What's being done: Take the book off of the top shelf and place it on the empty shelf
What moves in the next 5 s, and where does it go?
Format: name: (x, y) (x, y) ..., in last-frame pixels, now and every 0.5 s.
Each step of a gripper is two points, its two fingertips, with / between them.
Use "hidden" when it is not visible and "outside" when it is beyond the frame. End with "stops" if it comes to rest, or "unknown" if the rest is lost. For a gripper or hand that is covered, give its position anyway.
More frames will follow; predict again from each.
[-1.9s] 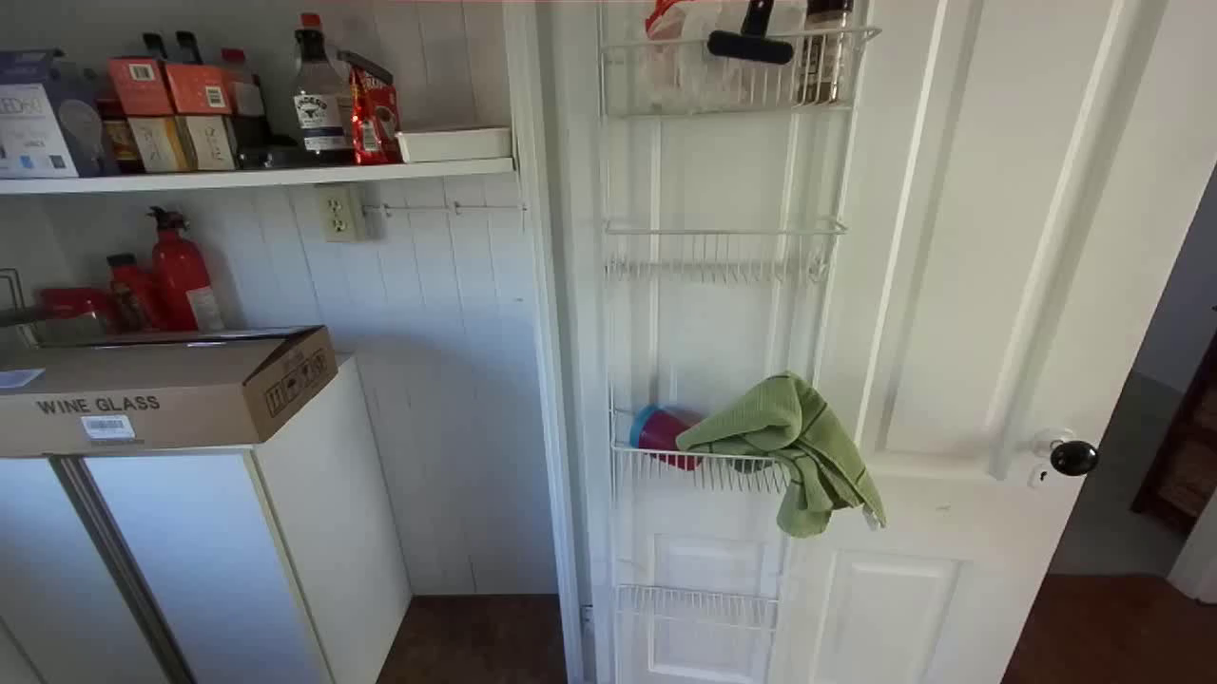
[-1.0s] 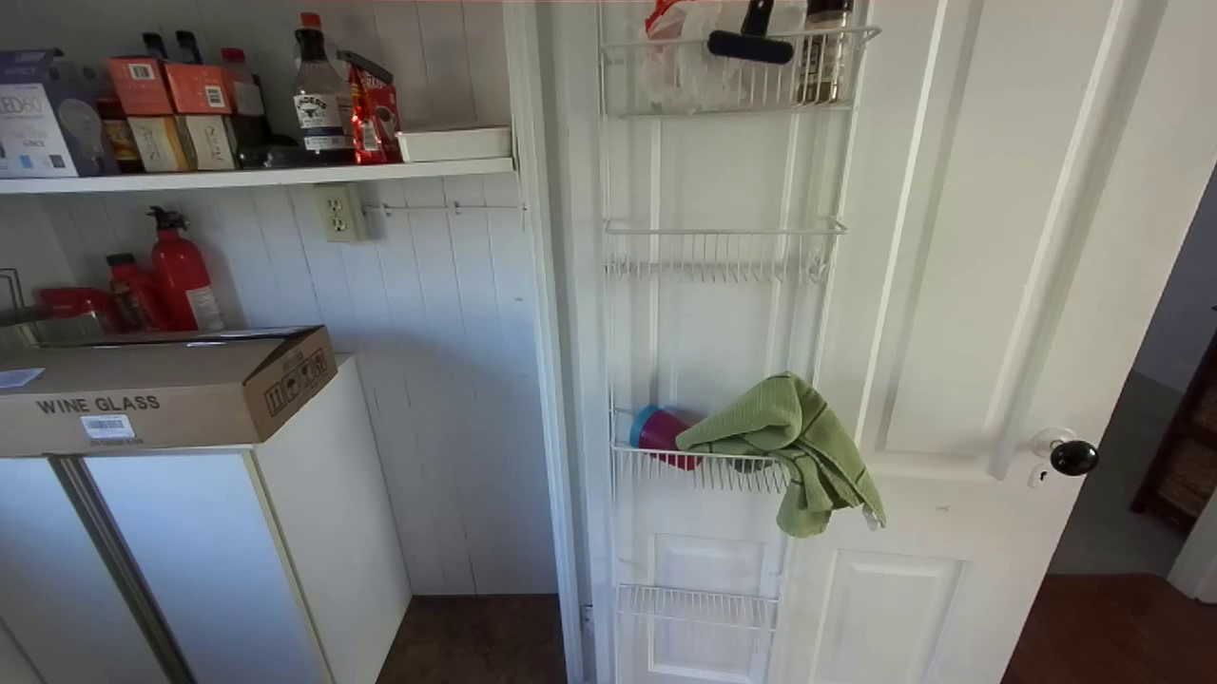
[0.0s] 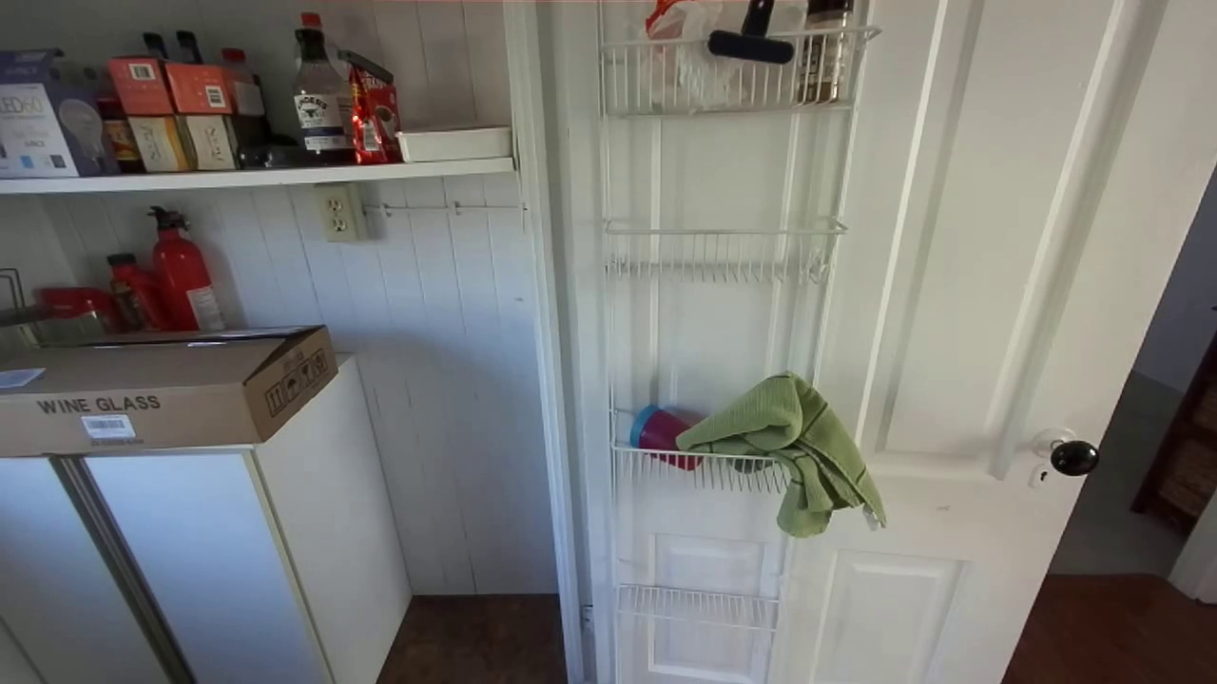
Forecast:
gripper: outside outside outside outside outside outside outside outside outside outside (1059, 13)/outside

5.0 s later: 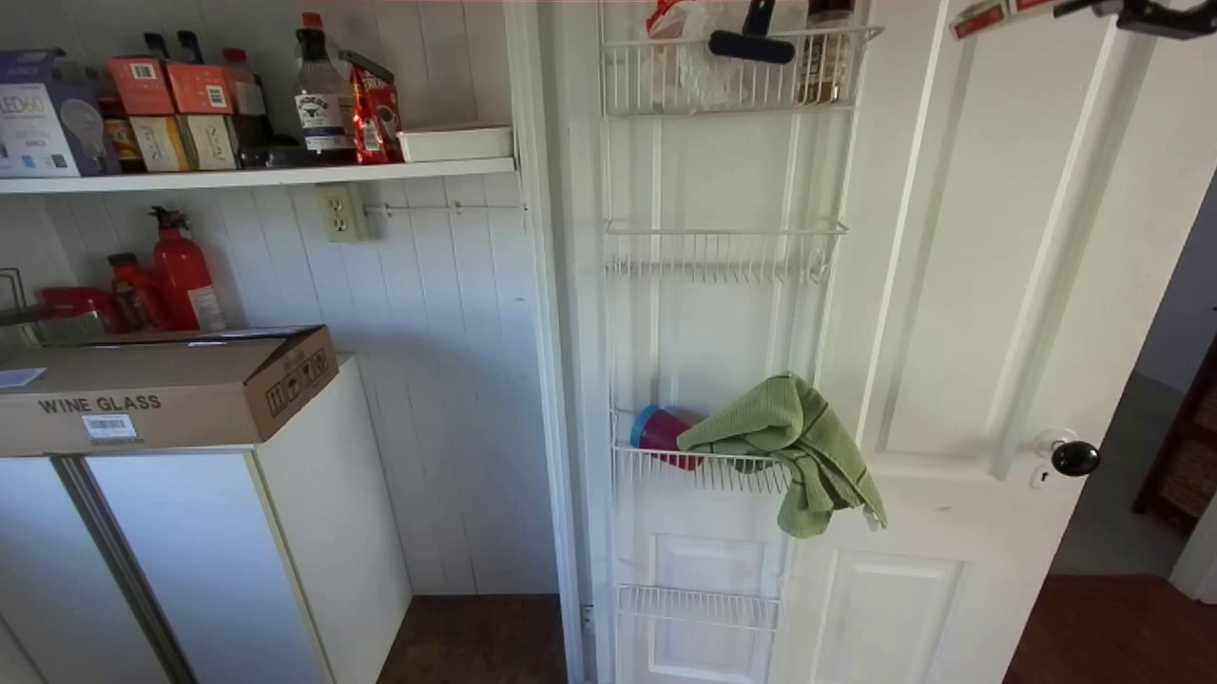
small red and white book: (1027, 2) (1049, 42) (1017, 161) (955, 234) (932, 253) (913, 257) (894, 255) (875, 253) (855, 256) (833, 260) (815, 266)
gripper: (1059, 13)/outside (1068, 48)/(1066, 23) (1023, 175)/(1019, 154) (956, 249)/(953, 230) (930, 271)/(928, 252) (916, 264)/(916, 246) (897, 264)/(898, 247) (877, 260)/(879, 244) (852, 270)/(854, 254) (831, 270)/(833, 254) (824, 278)/(828, 242)

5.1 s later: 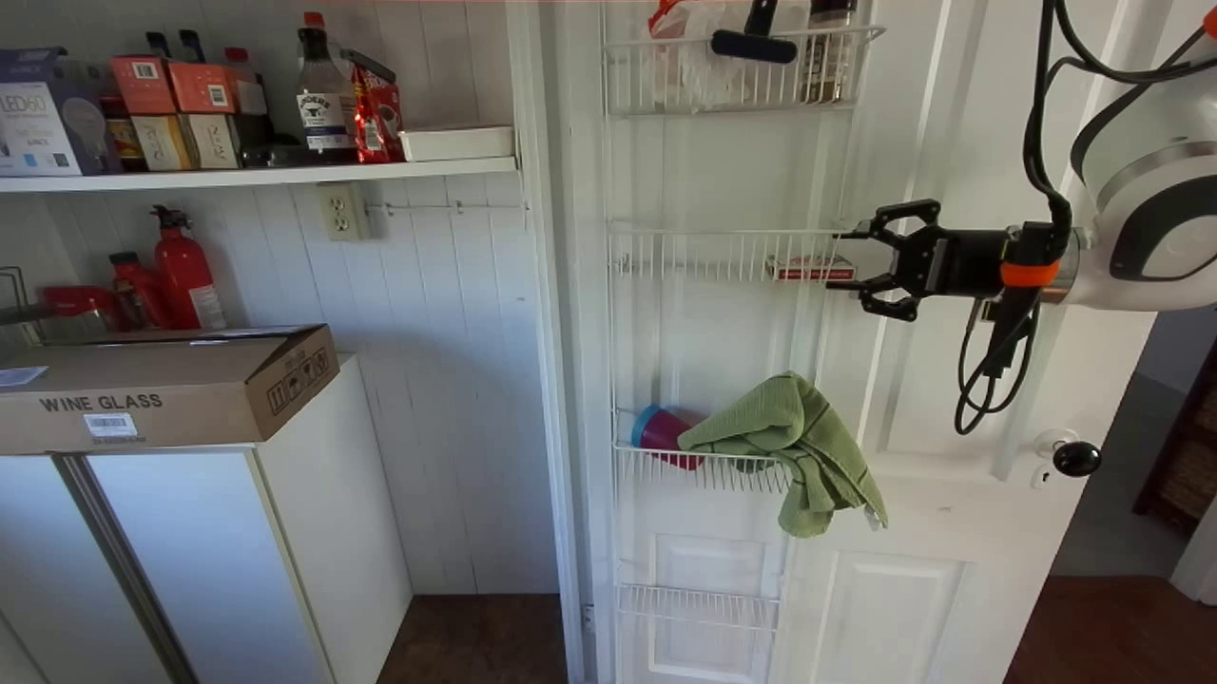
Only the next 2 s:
gripper: (826, 282)/(832, 236) (829, 268)/(832, 243) (840, 284)/(847, 226) (864, 287)/(874, 218) (937, 267)/(931, 195)

